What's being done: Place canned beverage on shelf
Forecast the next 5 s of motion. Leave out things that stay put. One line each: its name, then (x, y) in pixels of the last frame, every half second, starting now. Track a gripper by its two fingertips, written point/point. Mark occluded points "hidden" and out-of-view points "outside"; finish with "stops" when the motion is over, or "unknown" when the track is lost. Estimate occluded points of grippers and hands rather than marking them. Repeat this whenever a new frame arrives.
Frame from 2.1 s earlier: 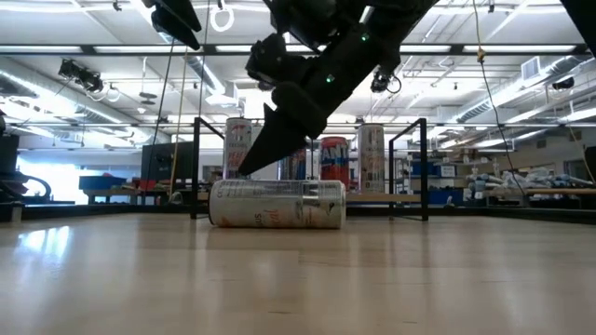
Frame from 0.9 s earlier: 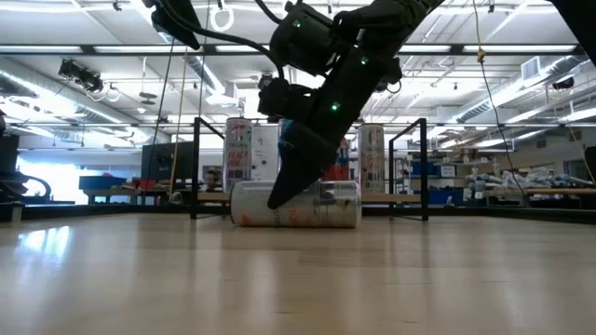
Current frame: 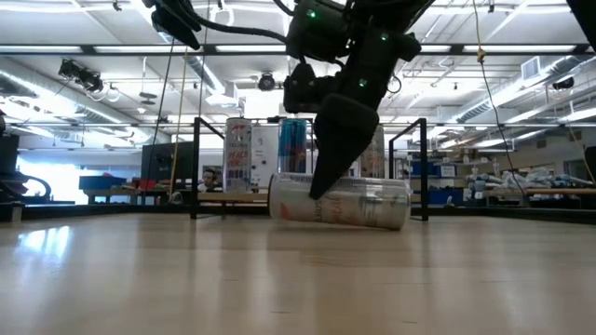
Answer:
white Celsius can: (339, 201) (264, 154) (262, 155) (266, 156) (267, 156) (267, 156) (265, 157) (265, 157) (288, 148) (311, 138) (345, 108)
robot's right gripper: (315, 195)/(317, 195) (267, 122)/(274, 135) (267, 123)/(274, 138) (275, 127)/(281, 142) (280, 127)/(284, 145) (273, 82)/(287, 112) (259, 82)/(281, 110) (250, 86)/(274, 113) (250, 101)/(270, 122) (284, 89)/(295, 107) (338, 52)/(336, 69)

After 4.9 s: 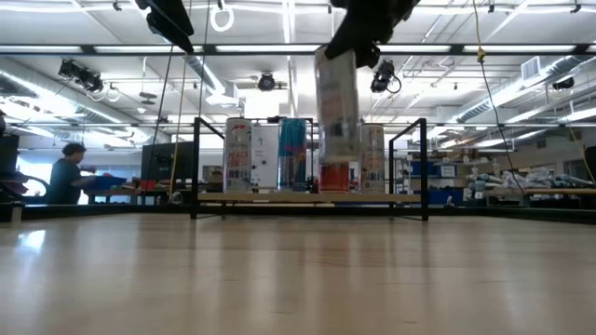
white Celsius can: (338, 104) (363, 119) (377, 141) (381, 150) (382, 152) stops
robot's left gripper: (193, 52)/(193, 35) (186, 55)/(184, 39) (180, 58)/(177, 42) (180, 58)/(177, 42) (180, 58)/(178, 41) stops
robot's right gripper: (325, 58)/(327, 76) (356, 79)/(356, 90) (365, 101)/(364, 113) (369, 118)/(367, 128) (373, 119)/(371, 131) (374, 126)/(374, 135) (370, 120)/(369, 131) (371, 104)/(374, 116) (372, 111)/(383, 122) (375, 115)/(388, 123) (377, 109)/(392, 117)

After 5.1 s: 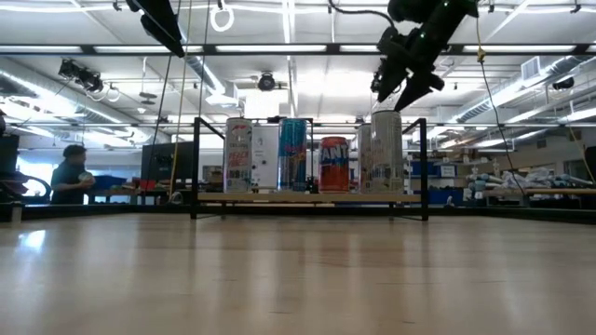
robot's right gripper: (378, 103)/(394, 112) (375, 105)/(396, 114) (374, 108)/(397, 115) (372, 120)/(394, 125) (376, 123)/(391, 126) (375, 121)/(381, 127) (383, 122)/(382, 128) (386, 119)/(384, 127) (387, 121)/(386, 131) (385, 113)/(383, 125) (382, 76)/(386, 92)

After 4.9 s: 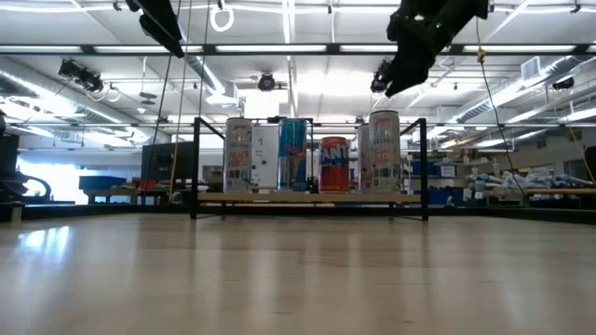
robot's right gripper: (381, 84)/(384, 97) (393, 12)/(381, 50) outside outside/(456, 1) outside outside outside outside outside outside (451, 57)/(435, 85)

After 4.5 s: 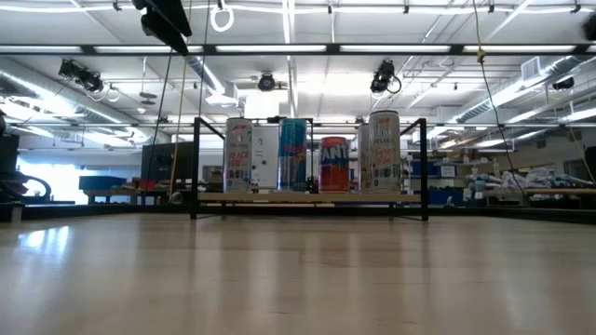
orange Fanta can: hidden hidden (360, 110) (337, 99) (332, 100) (340, 135) (341, 150) (336, 153) (335, 156) stops
robot's left gripper: (188, 54)/(191, 36) (186, 56)/(190, 37) (186, 56)/(190, 37) (186, 56)/(190, 37) (179, 58)/(183, 40) stops
robot's right gripper: outside (451, 57)/(435, 85) (377, 98)/(376, 106) (338, 92)/(343, 99) (334, 85)/(339, 92) (349, 134)/(352, 136) (346, 143)/(349, 147) (341, 144)/(343, 148) (336, 144)/(339, 149) (339, 151)/(343, 155) (336, 151)/(339, 155)

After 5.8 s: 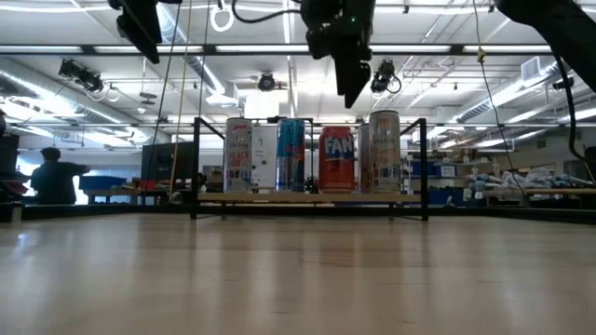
robot's left gripper: (159, 62)/(161, 43) (135, 36)/outside (93, 39)/outside outside outside outside outside outside outside stops
robot's right gripper: (339, 96)/(347, 109) (340, 64)/(342, 85) (339, 59)/(341, 75) (339, 59)/(341, 75) (339, 58)/(341, 74) (340, 58)/(341, 74) (336, 57)/(338, 74) stops

